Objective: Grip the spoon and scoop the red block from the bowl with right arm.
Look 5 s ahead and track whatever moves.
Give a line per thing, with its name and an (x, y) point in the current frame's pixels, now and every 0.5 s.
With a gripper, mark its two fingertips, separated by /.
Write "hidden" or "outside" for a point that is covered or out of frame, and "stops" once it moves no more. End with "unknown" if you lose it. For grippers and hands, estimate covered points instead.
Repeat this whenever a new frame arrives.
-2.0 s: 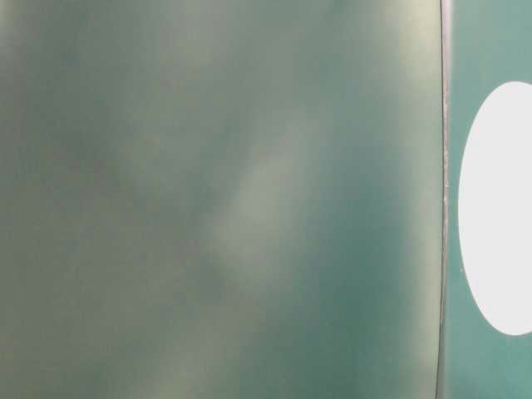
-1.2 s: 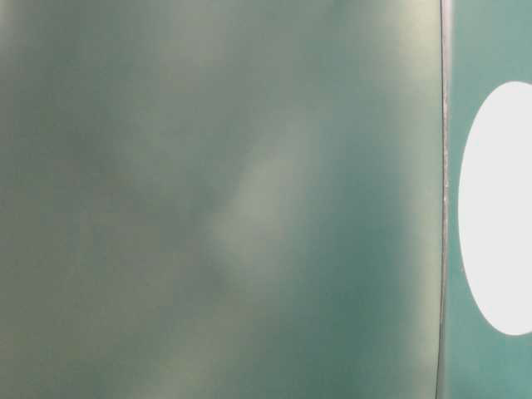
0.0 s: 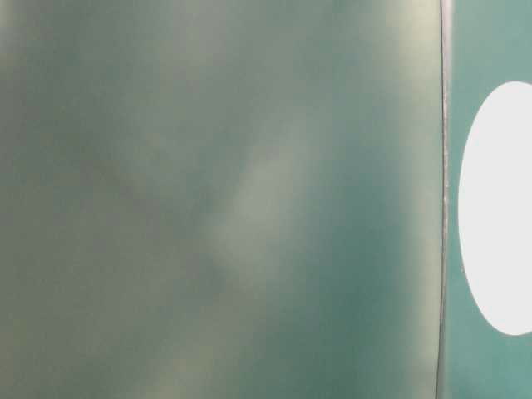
red plastic spoon: hidden hidden hidden hidden (315, 71) (351, 83) (389, 97) (425, 114) (459, 116) (471, 124) (487, 123)
black robot gripper: outside outside outside outside outside outside outside (355, 50)/(363, 42) (388, 67)/(393, 61) (401, 82)/(405, 78) (435, 96)/(437, 94)

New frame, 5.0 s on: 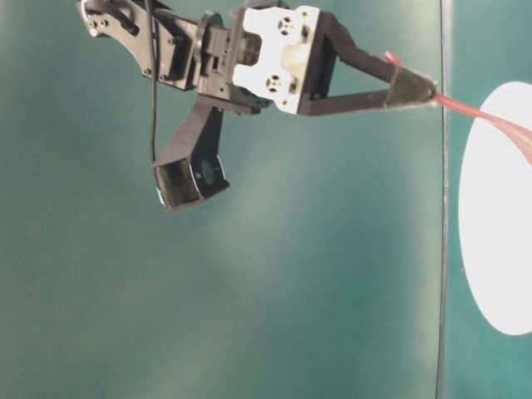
red plastic spoon: (486, 121) (497, 135) (495, 173) (492, 194) (489, 208) (496, 192) (489, 196) (477, 190) (465, 181) (445, 175) (416, 177)
small orange-red block: hidden hidden hidden (529, 278) (527, 287) (528, 279) (519, 276) (500, 262) (480, 247) (453, 240) (421, 245)
black robot gripper: (433, 95)/(436, 92) (451, 115)/(453, 114) (442, 148)/(444, 146) (434, 164)/(436, 160) (428, 177)/(432, 172) (439, 157)/(442, 153) (432, 152)/(435, 149) (422, 135)/(426, 131) (412, 115)/(417, 110) (394, 104)/(401, 99) (367, 108)/(376, 102)

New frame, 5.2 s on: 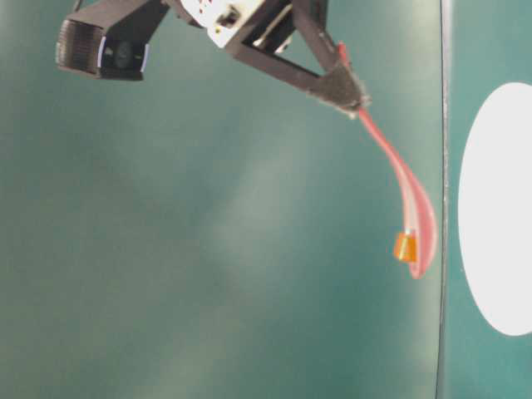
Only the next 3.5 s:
red plastic spoon: (403, 178) (369, 173) (337, 166) (336, 167) (335, 168) stops
small orange-red block: (407, 248) (373, 244) (340, 238) (340, 238) (339, 239) stops
black robot gripper: (356, 110)/(365, 104) (323, 105)/(332, 98) (294, 97)/(305, 92) (293, 98)/(304, 92) stops

